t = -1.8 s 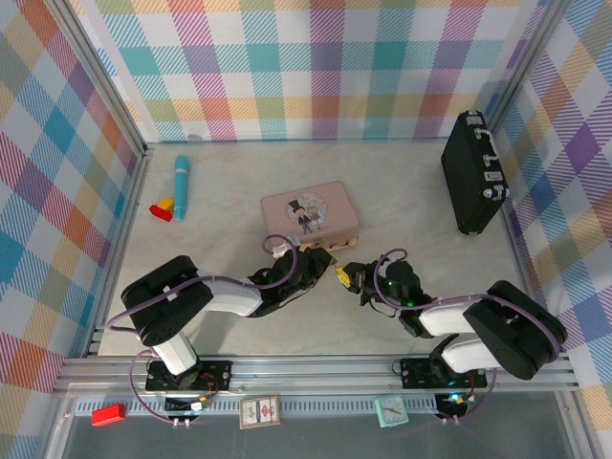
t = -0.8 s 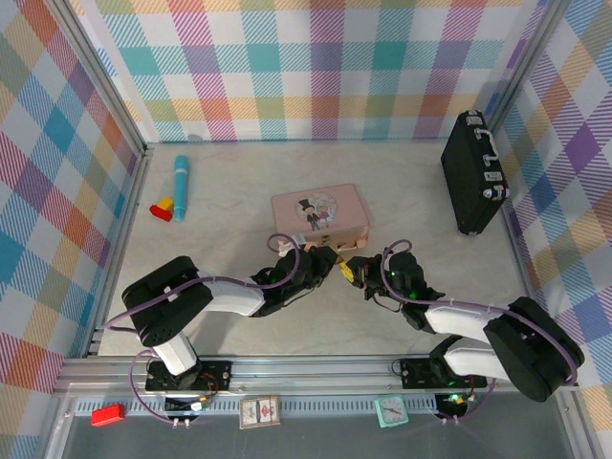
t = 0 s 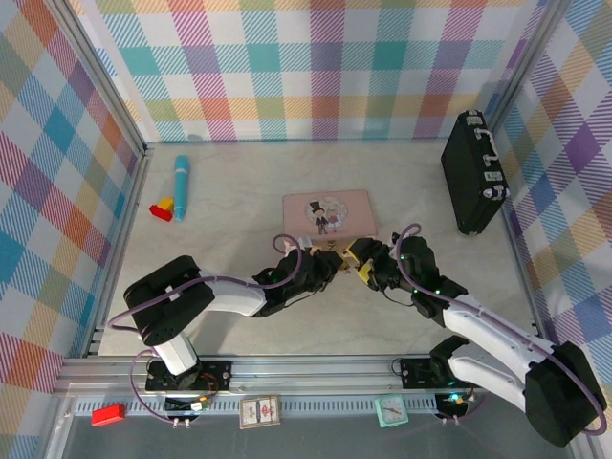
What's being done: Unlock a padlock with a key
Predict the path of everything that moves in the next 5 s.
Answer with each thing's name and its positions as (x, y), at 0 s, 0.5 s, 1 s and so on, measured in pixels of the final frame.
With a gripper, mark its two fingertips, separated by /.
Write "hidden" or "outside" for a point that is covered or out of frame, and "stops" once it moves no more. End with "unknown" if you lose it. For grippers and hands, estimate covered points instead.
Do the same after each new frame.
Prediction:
pink tin box: (330, 222) (325, 228) (320, 229) stops
brass padlock: (342, 262) (331, 271) (320, 272) (316, 273) stops
small silver key: (347, 272) (335, 281) (323, 282) (318, 283) (318, 284) hidden hidden hidden hidden hidden hidden
robot's left gripper: (343, 258)/(344, 257) (329, 267)/(331, 266) (321, 268)/(322, 267) stops
robot's right gripper: (351, 247)/(359, 263) (339, 271)/(354, 267) (328, 279)/(339, 269) (326, 287)/(333, 277) (323, 289)/(329, 278) (319, 285)/(325, 276) (321, 283)/(326, 276) (322, 280)/(326, 274) (325, 284)/(329, 278) stops

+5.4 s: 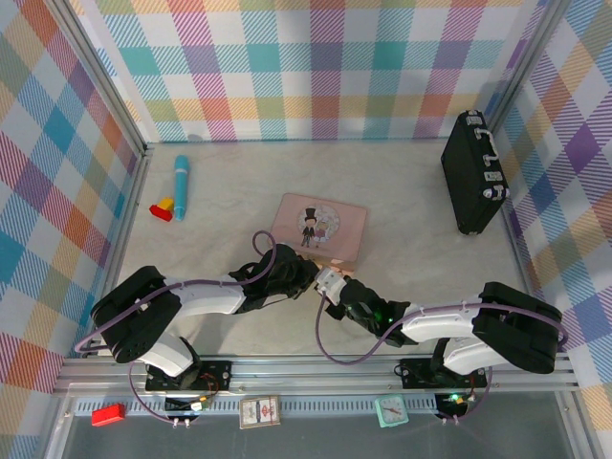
pink tin box: (318, 229) (318, 228) (318, 227) (318, 226) (318, 226) (320, 224) (323, 222) (325, 220) stops
brass padlock: (315, 273) (317, 272) (317, 271) (318, 271) (318, 272) (320, 271) (324, 269) (327, 268) stops
robot's left gripper: (319, 271)/(321, 270) (319, 269)/(320, 267) (320, 268)/(321, 266) (316, 270)/(323, 263) (307, 268)/(318, 259) (263, 235)/(292, 228) (258, 225)/(290, 226) (273, 228)/(303, 229) (287, 234)/(314, 234) stops
robot's right gripper: (325, 282)/(326, 280) (325, 278)/(326, 277) (326, 277)/(327, 277) (328, 280)/(328, 279) (328, 282)/(328, 282) (327, 283)/(340, 283) (329, 265)/(351, 263) (341, 248)/(361, 248) (339, 250)/(352, 251) (331, 254)/(339, 257) (332, 254)/(338, 256)

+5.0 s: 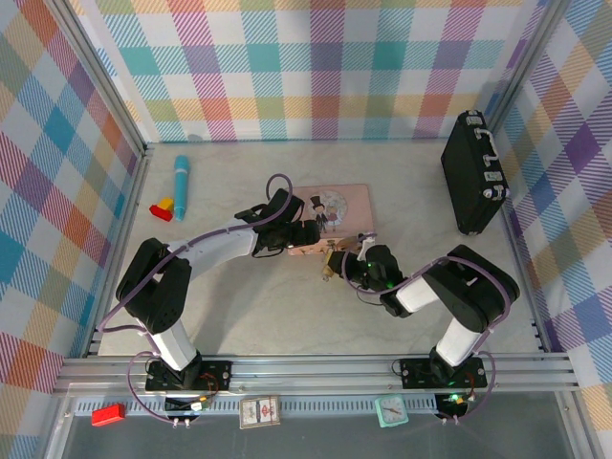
brass padlock: (328, 267) (328, 267) (323, 263) (322, 262) (322, 262) (323, 262) (324, 260) (327, 255) (329, 249) (335, 246) (340, 245)
small silver key: (325, 278) (325, 277) (319, 273) (317, 271) (317, 271) (317, 270) (319, 268) (320, 263) (321, 255) (326, 252) (333, 251)
robot's right gripper: (332, 254)/(338, 255) (332, 257)/(338, 259) (328, 255)/(332, 257) (327, 254)/(331, 256) (332, 248)/(335, 250) (331, 249)/(332, 249) (333, 248)/(333, 248) (337, 246)/(337, 246) (341, 242)/(341, 242) (348, 240)/(348, 240) (355, 241)/(355, 241)

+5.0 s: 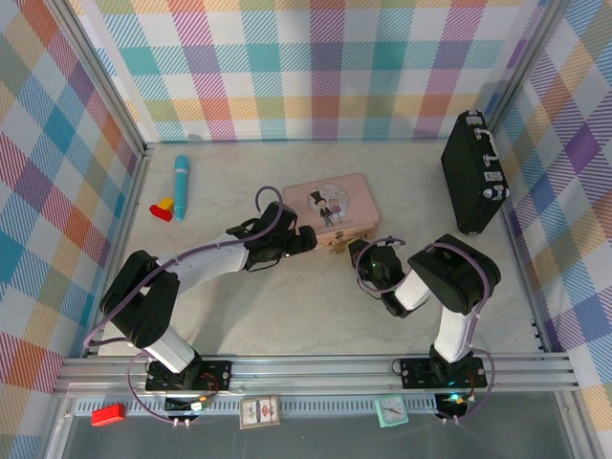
brass padlock: (340, 245) (350, 242) (371, 246) (376, 261) (381, 277) (386, 293) (379, 290) (372, 288) stops
small silver key: (333, 251) (340, 248) (362, 254) (369, 271) (376, 288) (383, 304) (378, 303) (373, 302) stops
robot's left gripper: (281, 244)/(311, 238) (274, 246)/(305, 241) (240, 247)/(272, 245) (209, 258)/(244, 256) (218, 264)/(252, 266) (219, 266)/(252, 269) (218, 266)/(252, 268) (218, 266)/(251, 268) (216, 265)/(250, 267) (206, 260)/(242, 259) (184, 236)/(224, 230)
robot's right gripper: (354, 241)/(354, 241) (362, 235)/(362, 235) (379, 237)/(379, 237) (394, 262)/(395, 262) (395, 278)/(396, 278) (390, 282)/(391, 282) (381, 280)/(381, 280) (374, 282)/(374, 282) (369, 279)/(377, 279) (380, 249)/(399, 249) (398, 242)/(435, 241)

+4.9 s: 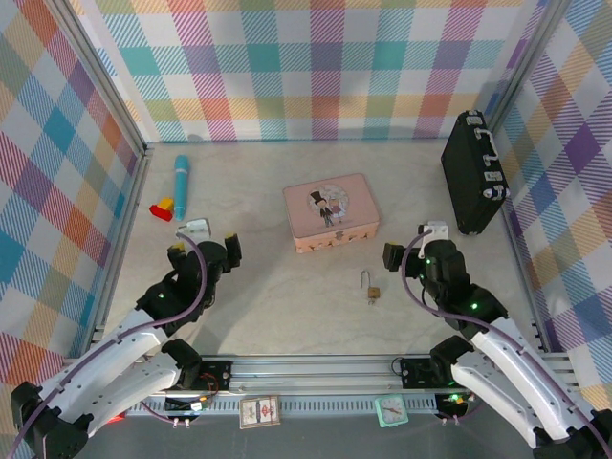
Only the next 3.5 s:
robot's left gripper: (185, 241)/(225, 235) (180, 233)/(218, 227) (181, 227)/(216, 225) (193, 223)/(227, 223) (190, 226)/(223, 224) stops
robot's right gripper: (395, 243)/(432, 242) (402, 236)/(440, 234) (405, 233)/(442, 232) (403, 233)/(439, 231) (406, 225)/(441, 223) (404, 224)/(437, 222) (409, 220)/(442, 221) (409, 220)/(442, 221)

